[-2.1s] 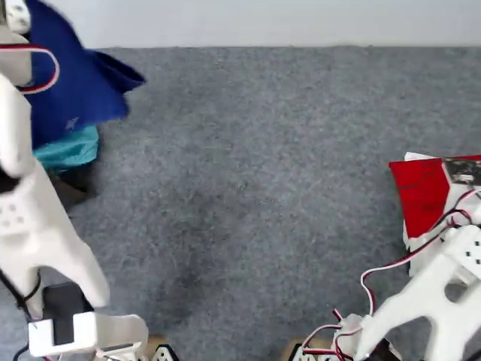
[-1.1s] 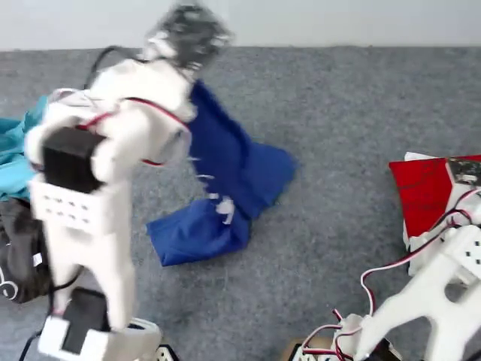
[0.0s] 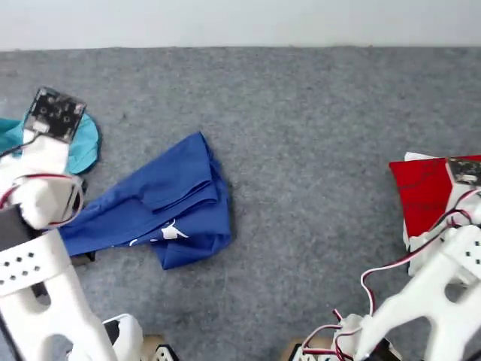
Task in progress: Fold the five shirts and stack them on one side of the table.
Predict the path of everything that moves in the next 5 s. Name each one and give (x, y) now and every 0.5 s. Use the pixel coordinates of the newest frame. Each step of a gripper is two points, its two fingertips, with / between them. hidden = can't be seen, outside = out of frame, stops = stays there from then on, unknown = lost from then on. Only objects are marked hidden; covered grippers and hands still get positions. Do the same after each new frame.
blue printed T-shirt: (154, 212) (150, 214) (149, 214) (149, 215) (149, 215) (150, 215) (150, 214) (150, 215) (159, 212) (173, 215) (189, 215)
left gripper: (39, 232)/(32, 229) (179, 176)/(150, 178) (195, 178)/(172, 176) (198, 184)/(180, 178) (153, 199)/(132, 199) (107, 214)/(85, 219) (72, 227)/(48, 236) (66, 235)/(56, 239) (66, 235)/(56, 239) (67, 234)/(56, 238) (75, 236)/(60, 242)
right gripper: (418, 247)/(413, 254) (416, 250)/(412, 257) (404, 262)/(400, 271) (380, 265)/(376, 275) (310, 231)/(304, 242) (241, 197)/(232, 210) (183, 170)/(173, 183) (182, 182)/(177, 188) (197, 164)/(191, 170) (222, 175)/(216, 181) (250, 168)/(244, 174)

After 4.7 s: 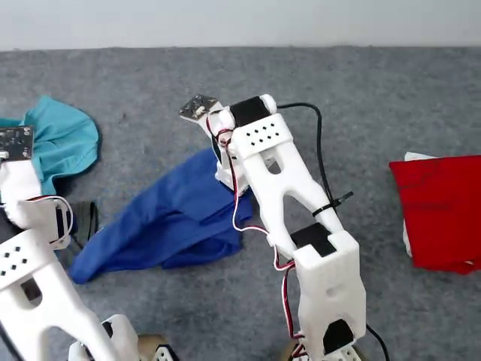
blue printed T-shirt: (179, 217) (195, 214) (212, 211) (230, 206) (249, 202) (265, 199) (266, 201) (273, 200) (284, 199) stops
left gripper: (68, 233)/(56, 238) (80, 238)/(62, 244) (92, 242)/(69, 251) (137, 242)/(115, 244) (183, 242)/(161, 238) (224, 243)/(204, 233) (237, 249)/(222, 239) (220, 246)/(212, 241) (200, 239)/(192, 234) (203, 238)/(192, 231) (208, 243)/(191, 230)
right gripper: (232, 179)/(225, 185) (262, 161)/(256, 167) (292, 143)/(287, 149) (324, 141)/(320, 148) (356, 140)/(352, 147) (384, 139)/(381, 146) (386, 140)/(383, 147) (399, 143)/(396, 151) (419, 149)/(416, 156) (419, 149)/(416, 156) (416, 148)/(413, 155)

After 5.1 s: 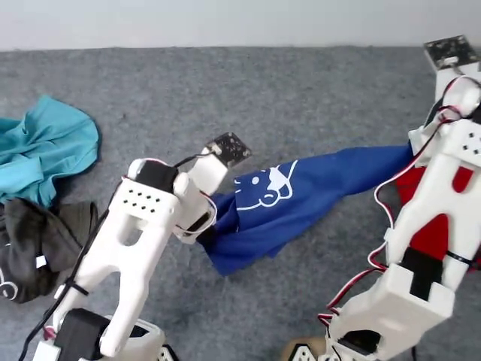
blue printed T-shirt: (284, 200) (284, 201) (284, 202) (282, 202) (273, 189) (263, 173) (253, 156) (244, 165) (242, 184) (263, 237) (263, 241)
left gripper: (209, 244)/(191, 230) (224, 263)/(206, 250) (239, 283)/(221, 269) (238, 289)/(225, 276) (207, 242)/(196, 232) (168, 182)/(160, 175) (129, 122)/(123, 119) (113, 131)/(107, 128) (108, 161)/(102, 158) (145, 255)/(136, 251) (151, 265)/(136, 257)
right gripper: (415, 147)/(412, 155) (415, 147)/(412, 155) (415, 147)/(412, 155) (409, 145)/(406, 152) (414, 136)/(411, 143) (423, 125)/(419, 132) (431, 114)/(427, 120) (418, 103)/(413, 109) (400, 109)/(394, 115) (369, 174)/(365, 181) (361, 186)/(356, 192)

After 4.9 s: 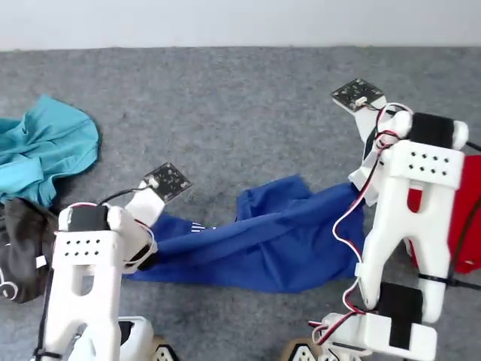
blue printed T-shirt: (263, 241) (263, 241) (263, 241) (259, 238) (253, 189) (258, 163) (272, 207) (274, 196) (261, 238) (267, 233) (273, 227)
left gripper: (149, 265)/(135, 257) (158, 265)/(141, 256) (149, 262)/(141, 257) (143, 229)/(135, 226) (94, 138)/(89, 139) (23, 97)/(21, 105) (4, 123)/(8, 134) (8, 125)/(17, 140) (26, 165)/(33, 177) (88, 168)/(84, 175) (151, 172)/(136, 173)
right gripper: (361, 187)/(356, 193) (360, 186)/(356, 192) (360, 186)/(356, 192) (362, 179)/(358, 185) (419, 121)/(412, 128) (470, 66)/(461, 74) outside outside outside outside outside

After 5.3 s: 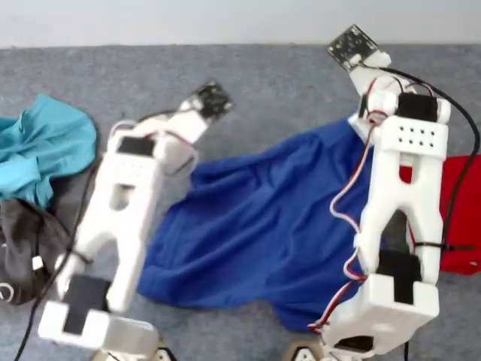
blue printed T-shirt: (277, 224) (275, 223) (274, 222) (272, 221) (257, 199) (243, 178) (239, 169) (240, 192) (241, 204) (242, 214) (242, 220)
left gripper: (188, 174)/(167, 171) (192, 166)/(176, 163) (197, 157)/(185, 154) (201, 149)/(194, 146) (168, 108)/(160, 106) (140, 81)/(133, 80) (131, 84)/(123, 83) (130, 124)/(122, 122) (124, 150)/(117, 150) (124, 203)/(116, 203) (122, 215)/(112, 215)
right gripper: (361, 120)/(356, 126) (359, 123)/(355, 129) (358, 125)/(353, 131) (356, 128)/(352, 134) (341, 89)/(336, 94) (326, 50)/(320, 55) (327, 36)/(321, 42) (318, 109)/(314, 115) (325, 167)/(320, 173) (335, 215)/(330, 221) (329, 263)/(322, 268)

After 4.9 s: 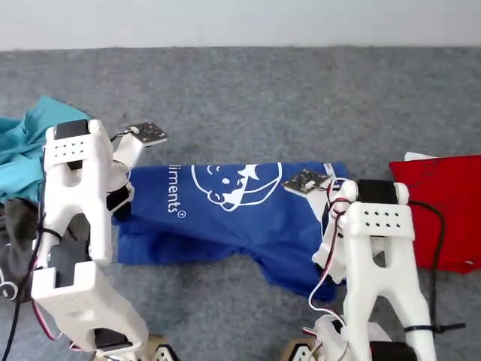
blue printed T-shirt: (242, 220) (241, 220) (240, 220) (240, 221) (239, 222) (238, 223) (238, 223) (238, 223) (236, 222) (230, 217) (225, 212)
left gripper: (125, 217)/(116, 217) (113, 207)/(97, 210) (110, 204)/(90, 210) (132, 239)/(118, 239) (129, 232)/(115, 233) (179, 236)/(164, 234) (272, 269)/(259, 254) (303, 296)/(299, 279) (311, 285)/(309, 276) (291, 230)/(286, 224) (272, 186)/(264, 182)
right gripper: (328, 269)/(322, 274) (332, 237)/(322, 245) (333, 202)/(320, 215) (337, 185)/(328, 195) (350, 177)/(342, 186) (387, 187)/(379, 197) (440, 212)/(434, 221) (432, 242)/(427, 250) (429, 249)/(424, 257) stops

